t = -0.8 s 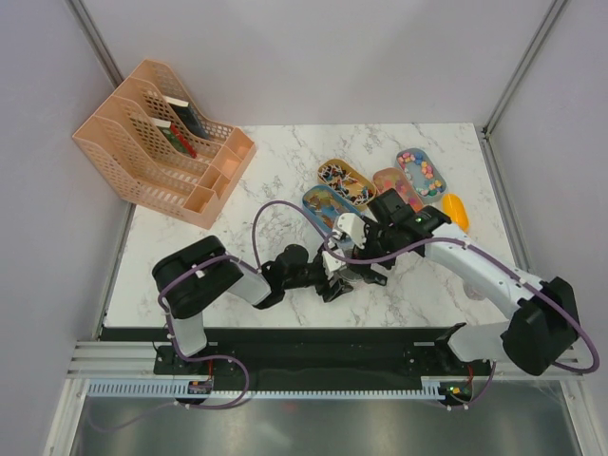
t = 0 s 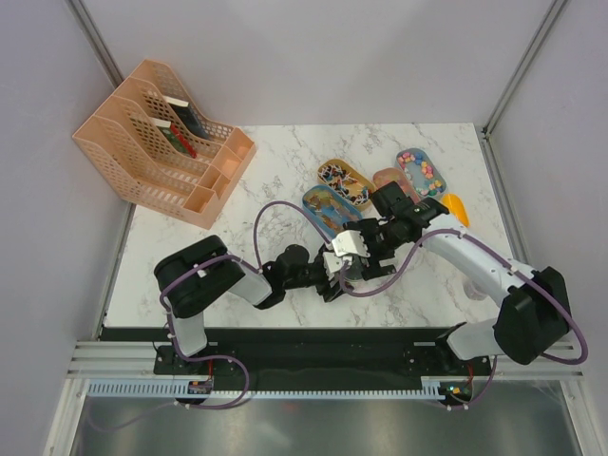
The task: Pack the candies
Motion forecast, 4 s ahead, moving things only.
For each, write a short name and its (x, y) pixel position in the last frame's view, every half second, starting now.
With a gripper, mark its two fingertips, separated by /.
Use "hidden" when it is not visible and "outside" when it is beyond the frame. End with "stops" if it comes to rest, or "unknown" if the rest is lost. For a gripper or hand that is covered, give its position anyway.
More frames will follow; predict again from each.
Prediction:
robot's left gripper: (345, 263)/(353, 287) (345, 263)/(353, 287) (346, 263)/(354, 287) (345, 264)/(353, 287) (345, 263)/(353, 287) (345, 264)/(353, 287) (339, 263)/(349, 291) (318, 259)/(327, 288) (238, 178)/(268, 188)
robot's right gripper: (367, 273)/(355, 242) (361, 280)/(343, 251) (361, 280)/(344, 251) (359, 278)/(345, 251) (355, 278)/(347, 250) (349, 277)/(346, 249) (347, 276)/(348, 245) (356, 242)/(366, 214) (460, 197)/(495, 201)

